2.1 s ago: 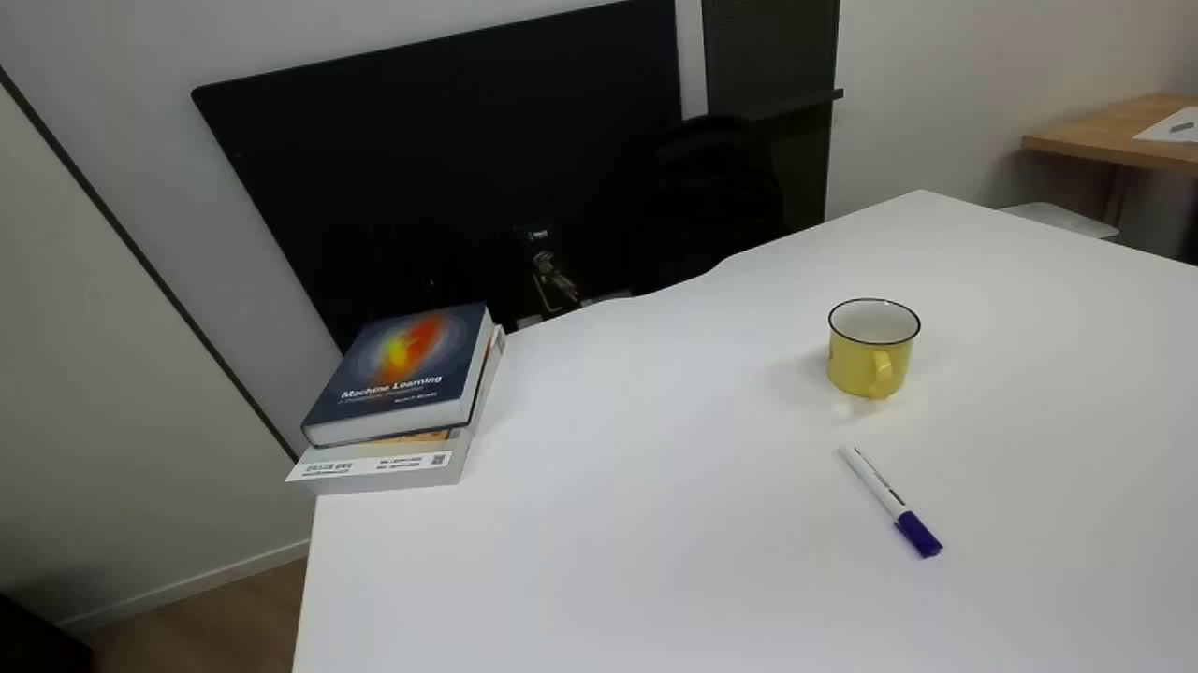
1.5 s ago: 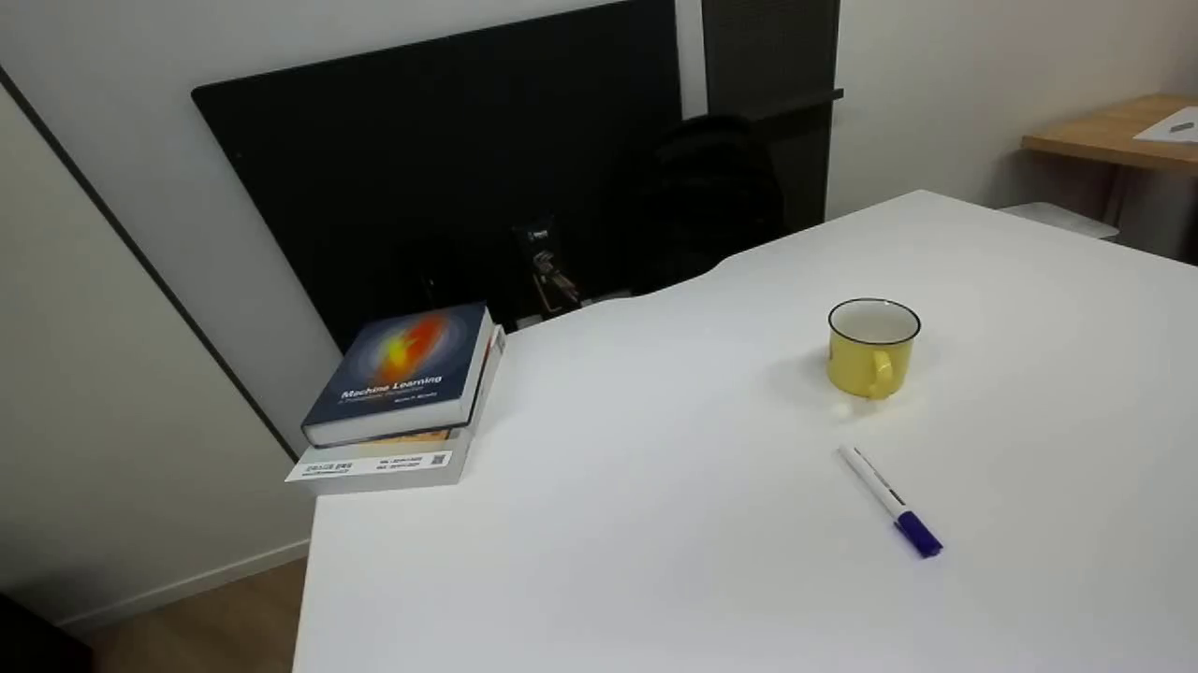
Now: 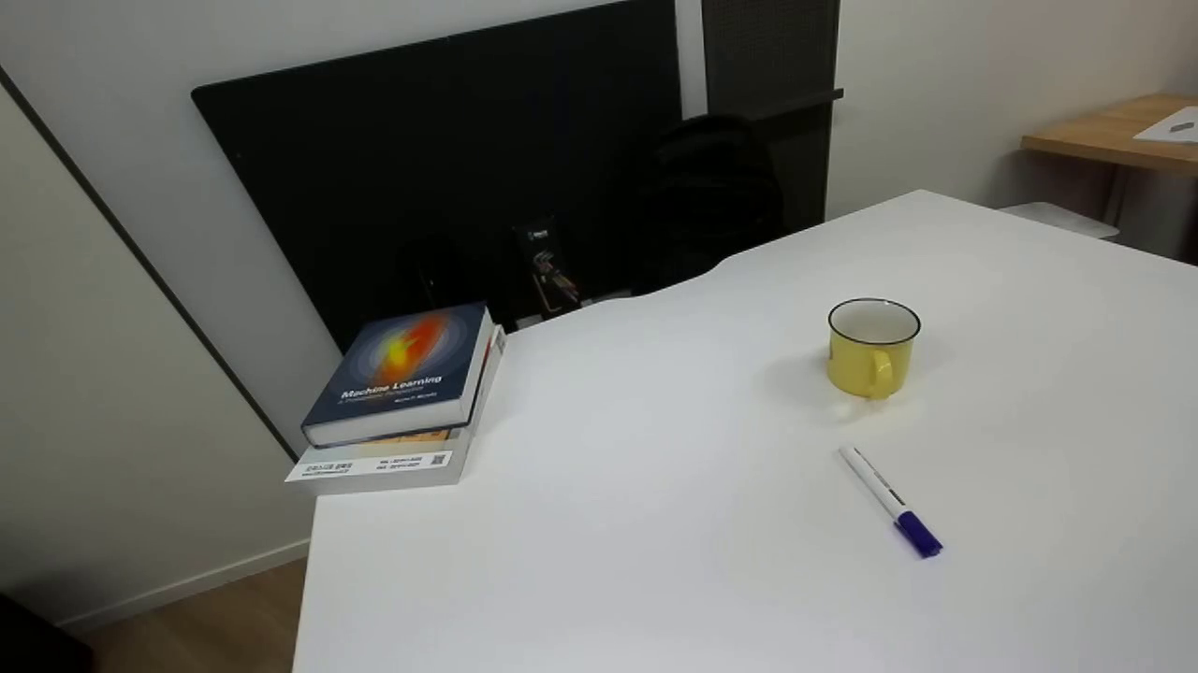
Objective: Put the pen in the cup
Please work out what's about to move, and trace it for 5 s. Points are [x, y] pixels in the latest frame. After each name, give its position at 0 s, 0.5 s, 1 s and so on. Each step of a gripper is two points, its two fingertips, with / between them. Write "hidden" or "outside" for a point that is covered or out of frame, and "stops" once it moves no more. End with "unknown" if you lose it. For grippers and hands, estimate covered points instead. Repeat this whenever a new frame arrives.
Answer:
gripper: outside [1192, 24]/[1075, 50] outside/[1082, 64] [1186, 49]/[1071, 75] [1057, 185]/[958, 209] [935, 299]/[848, 323] [868, 357]/[790, 381] [868, 412]/[792, 439] [896, 429]/[820, 456] [900, 437]/[824, 463] [902, 444]/[826, 467]

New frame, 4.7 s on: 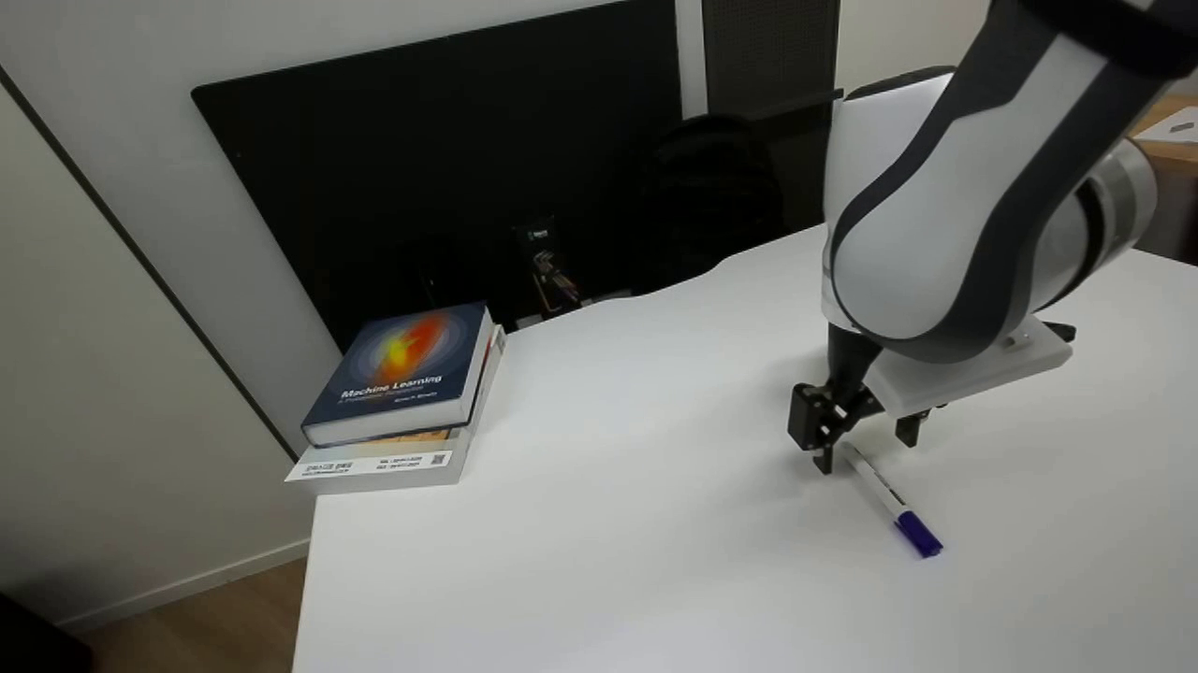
white marker pen with purple cap: [891, 501] [891, 501] [891, 501] [911, 491] [925, 451] [880, 374] [833, 295] [832, 239] [870, 239] [861, 264] [845, 270]
gripper: [901, 440]/[825, 465] [903, 447]/[827, 471] [893, 462]/[842, 478] [887, 459]/[873, 463] [904, 425]/[889, 429] [868, 373]/[853, 379] [811, 275]/[798, 281] [816, 208]/[803, 213] [859, 207]/[846, 211] [856, 228]/[842, 231] [835, 235]/[821, 238]

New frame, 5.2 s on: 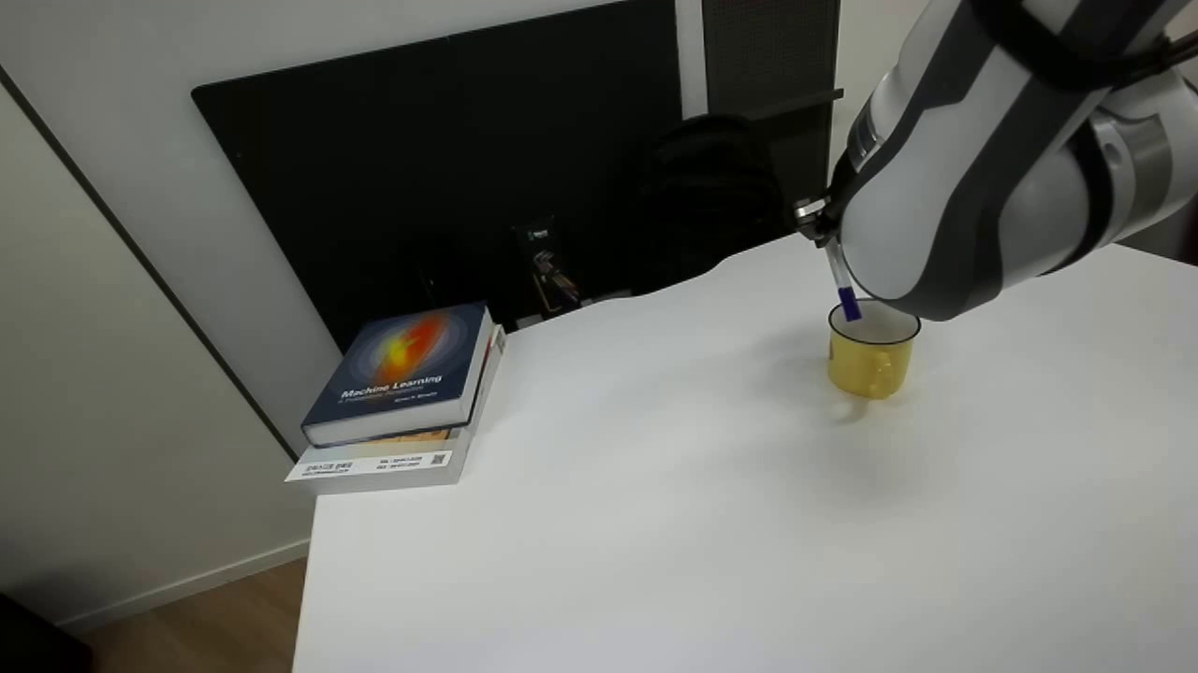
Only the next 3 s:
white marker pen with purple cap: [839, 271] [854, 282] [868, 322] stops
gripper: [833, 236]/[819, 239] [848, 243]/[834, 246] [872, 248]/[838, 256] [904, 268]/[835, 287] [917, 229]/[845, 257] [945, 213]/[869, 244] [972, 219]/[893, 249]

